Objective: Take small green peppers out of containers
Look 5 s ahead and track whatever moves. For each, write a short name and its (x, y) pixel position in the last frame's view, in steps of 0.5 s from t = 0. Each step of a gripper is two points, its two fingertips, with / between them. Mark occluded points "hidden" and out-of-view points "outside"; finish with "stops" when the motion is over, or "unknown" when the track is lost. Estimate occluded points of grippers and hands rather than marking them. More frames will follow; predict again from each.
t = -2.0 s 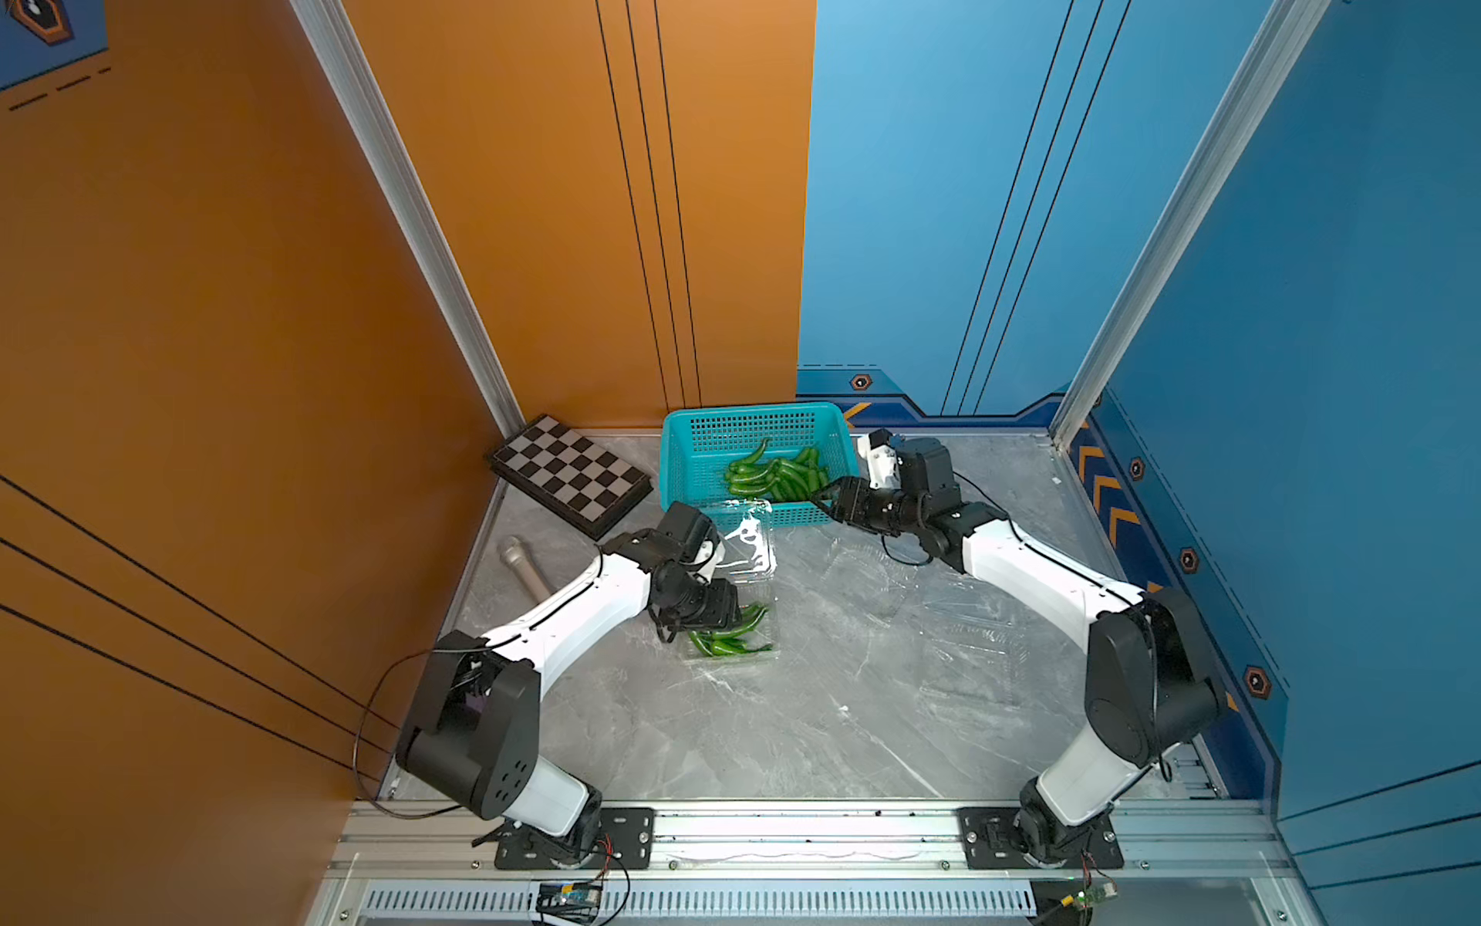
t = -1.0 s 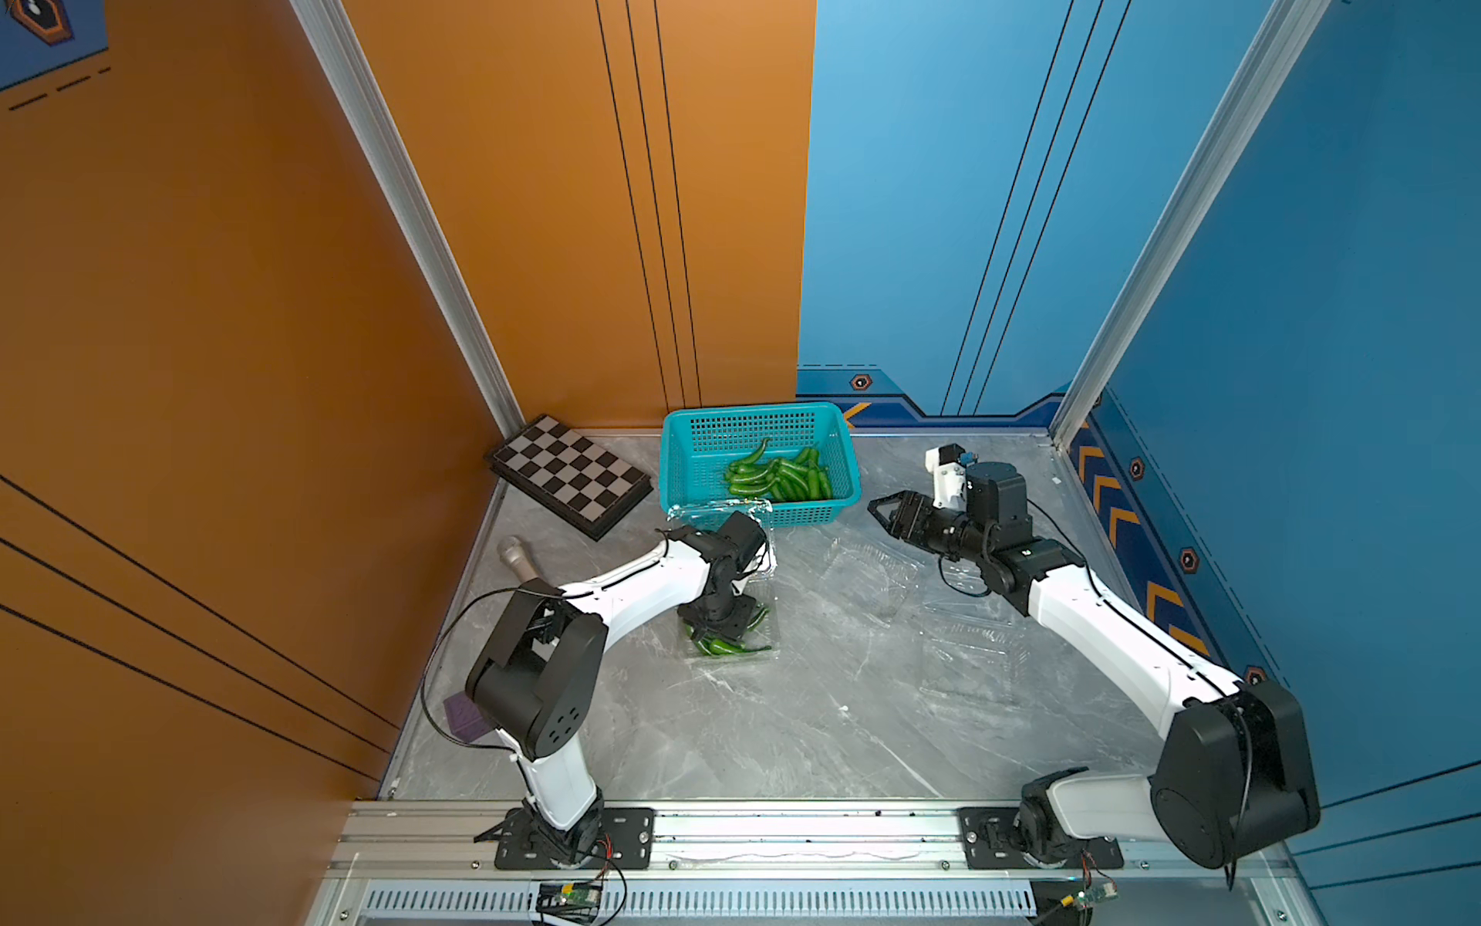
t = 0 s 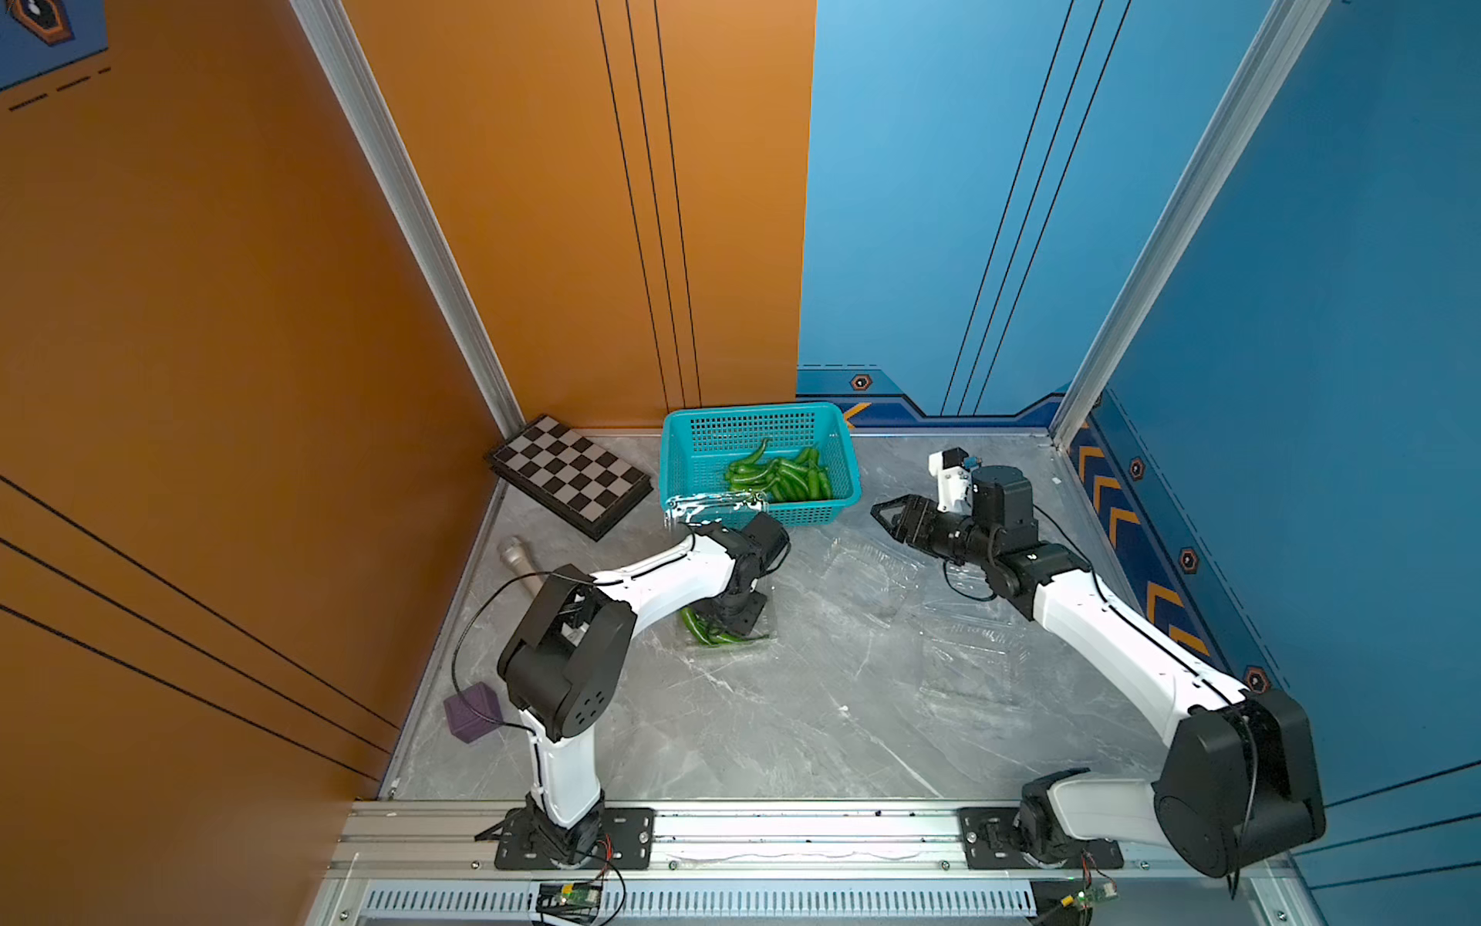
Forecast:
small green pepper: (734, 618) (730, 615) (726, 614) (721, 607) (718, 595) (716, 583) (716, 542) (726, 468) stops
robot's left gripper: (715, 614)/(738, 626) (717, 610)/(731, 618) (719, 610)/(727, 615) (716, 594)/(724, 598) (709, 579)/(718, 582) (709, 570)/(718, 573) (715, 533)/(724, 536) (738, 429)/(746, 431) (720, 432)/(748, 440) (676, 474)/(716, 478) (622, 586)/(663, 577)
robot's right gripper: (873, 510)/(893, 520) (872, 514)/(891, 523) (872, 513)/(890, 522) (871, 512)/(889, 520) (870, 508)/(888, 516) (868, 507)/(886, 516) (866, 507)/(883, 516) (865, 509)/(882, 518) (856, 512)/(873, 521) (819, 522)/(838, 525) (731, 576)/(746, 569)

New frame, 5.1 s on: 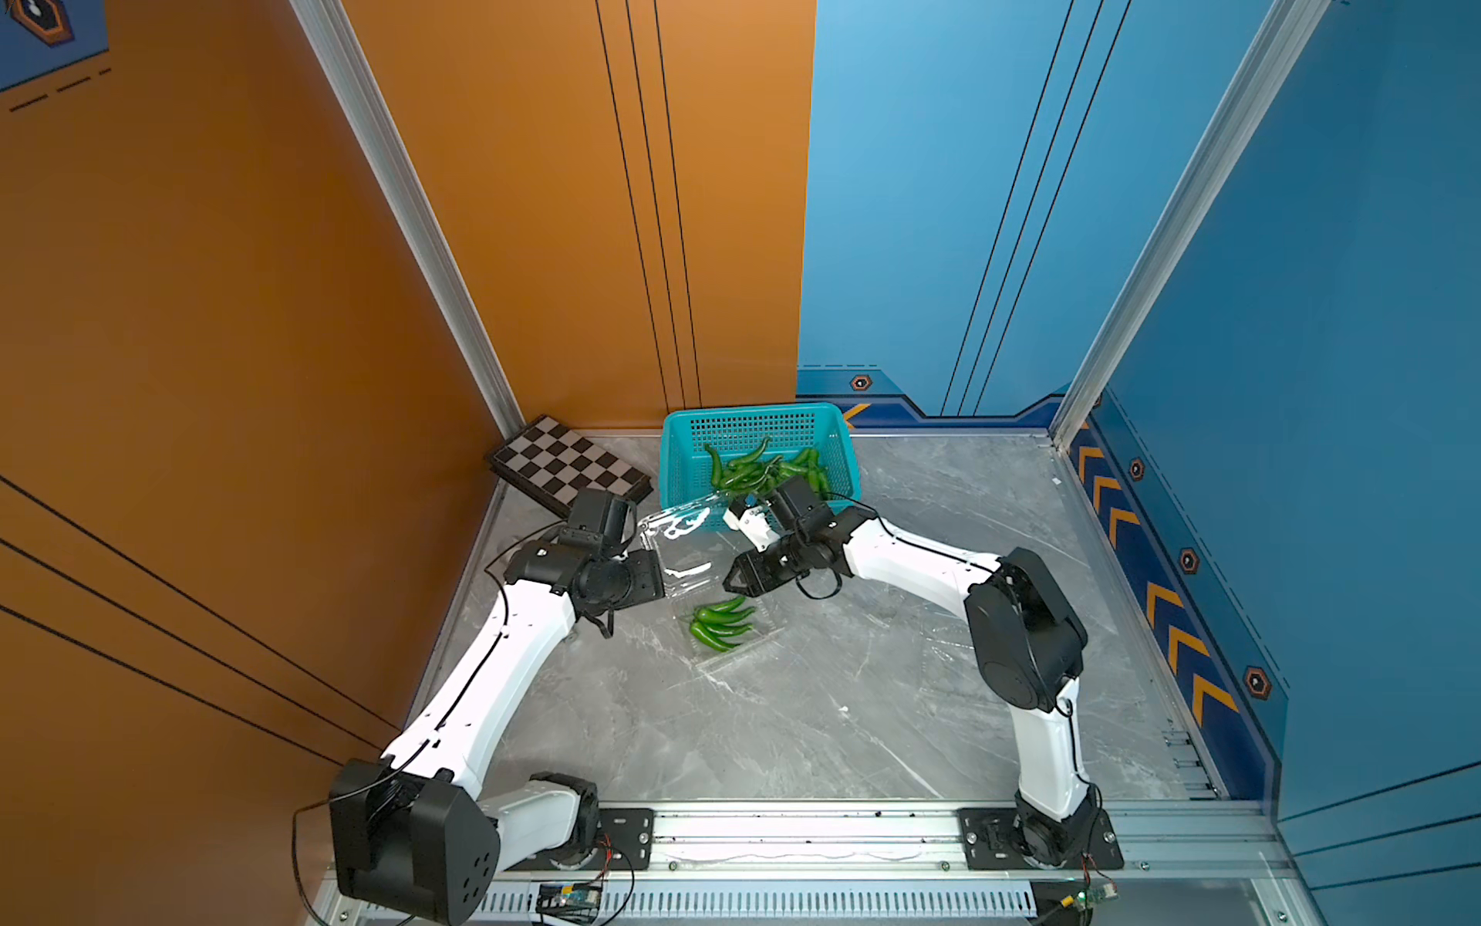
small green pepper: (708, 637) (706, 635) (703, 631) (697, 620) (699, 620) (701, 621) (698, 624) (694, 627) (692, 625) (692, 616) (692, 606)
robot's right gripper: (725, 587)/(741, 580) (712, 631)/(728, 618) (712, 629)/(728, 614) (714, 626)/(723, 616) (720, 630)/(732, 617) (723, 631)/(729, 624) (716, 626)/(726, 617) (715, 632)/(724, 623) (713, 634)/(719, 629) (713, 632)/(719, 627) (714, 619)/(720, 614)

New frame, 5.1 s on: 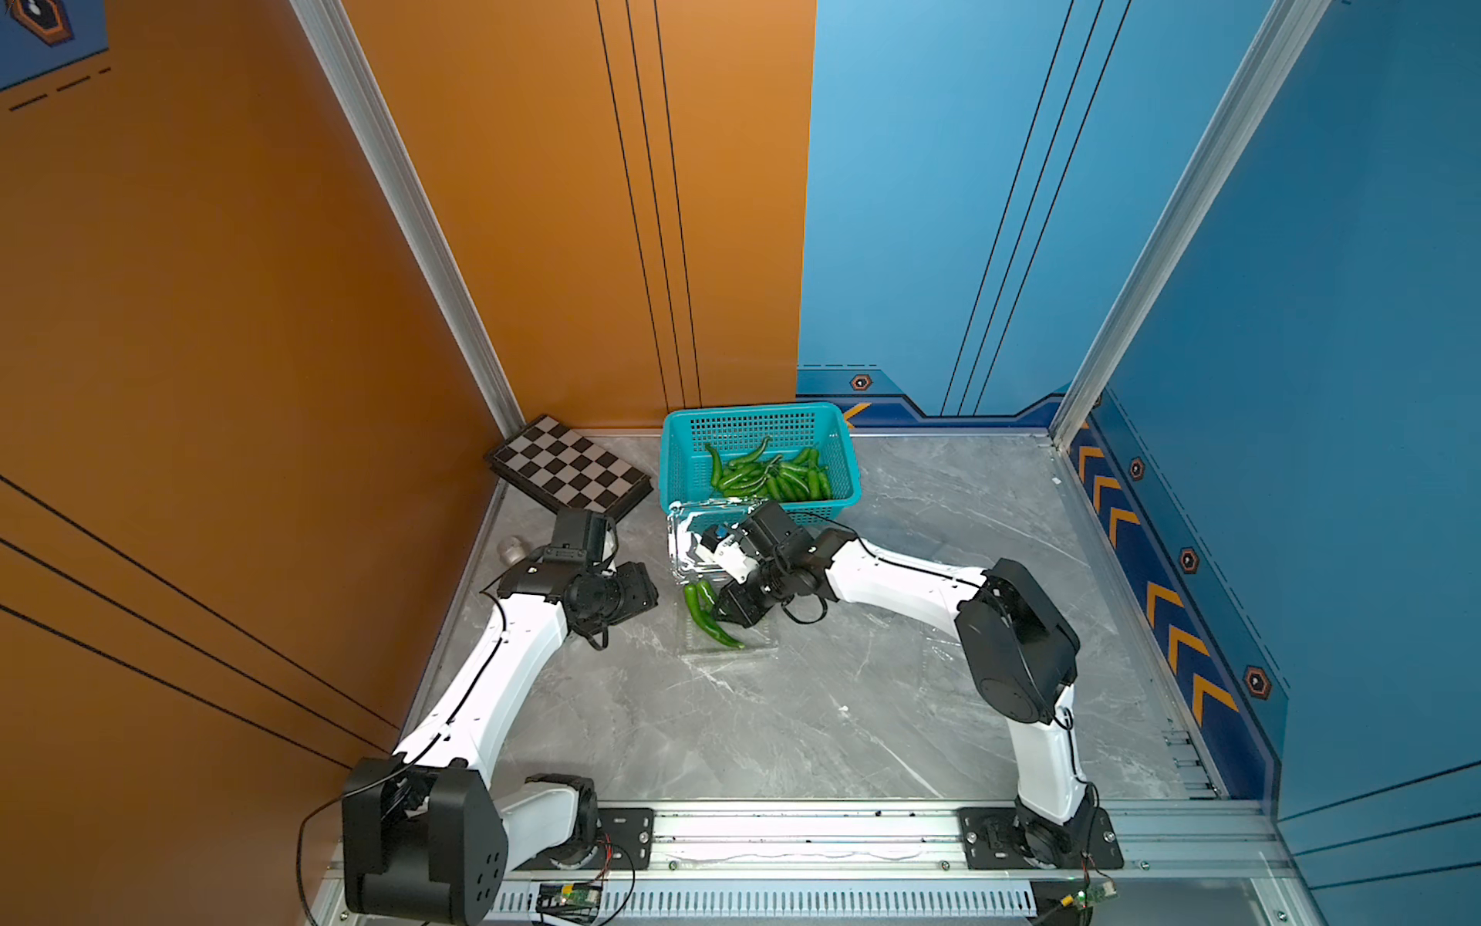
small green pepper: (706, 602) (759, 488) (778, 438) (761, 471) stops
small green pepper: (692, 604) (740, 502) (764, 440) (745, 468) (745, 470) (745, 470) (745, 470) (745, 470) (745, 470) (745, 470) hidden
small green pepper: (722, 618) (734, 616) (734, 616) (733, 617) (731, 622) (728, 627) (726, 632) (724, 633) (723, 618) (734, 587) (753, 495)
small green pepper: (715, 630) (717, 630) (717, 630) (717, 630) (717, 632) (718, 635) (719, 641) (719, 643) (718, 626) (724, 593) (739, 498)
robot's left gripper: (621, 610)/(656, 593) (653, 587)/(691, 577) (700, 581)/(737, 582) (704, 588)/(740, 604) (723, 595)/(749, 621) (723, 609)/(742, 632) (725, 613)/(740, 630) (726, 619)/(731, 625) (725, 594)/(730, 599) (728, 563)/(734, 568) (746, 437)/(753, 441)
robot's right gripper: (715, 615)/(720, 610) (759, 517)/(765, 514) (779, 444)/(796, 443) (808, 449)/(830, 448) (860, 511)/(884, 512) (875, 508)/(898, 510) (875, 509)/(898, 511) (872, 510)/(895, 512) (866, 514)/(889, 515) stops

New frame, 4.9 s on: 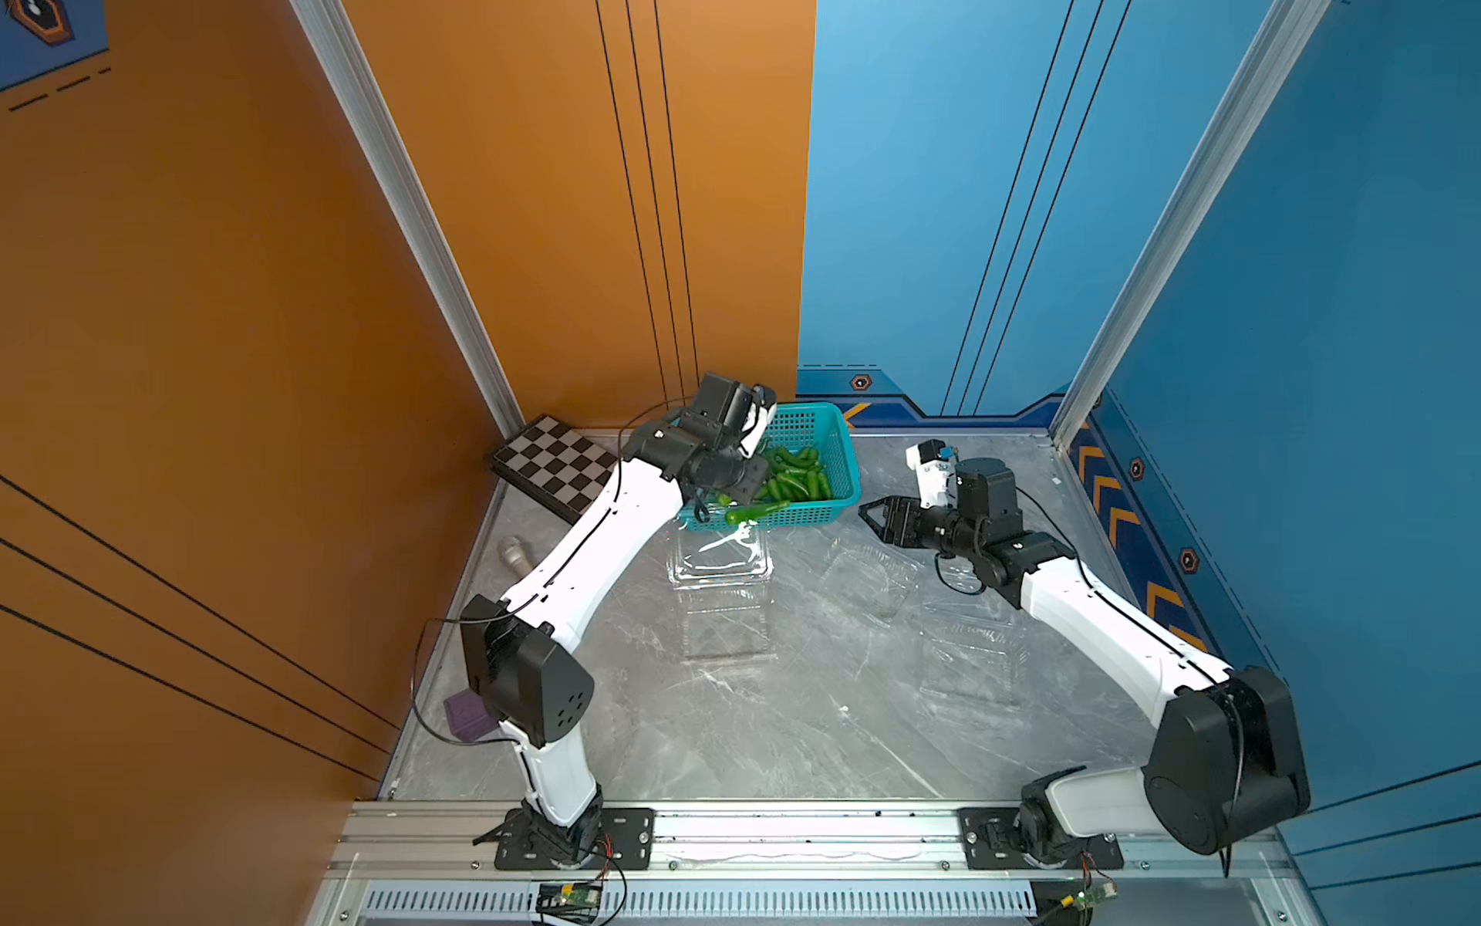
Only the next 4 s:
small green pepper: (754, 509) (745, 440) (736, 468) stops
small green pepper: (740, 512) (731, 444) (706, 472) stops
robot's left gripper: (743, 469)/(750, 473) (732, 400)/(740, 403) (696, 426)/(728, 432) (616, 456)/(673, 456) (567, 556)/(627, 550) stops
robot's right gripper: (860, 510)/(883, 512) (864, 501)/(886, 503) (863, 503)/(889, 506) (922, 518)/(980, 522) (955, 559)/(1018, 562) (956, 564)/(1018, 568) (959, 567)/(1018, 571) (960, 552)/(1018, 557) (960, 554)/(1017, 559)

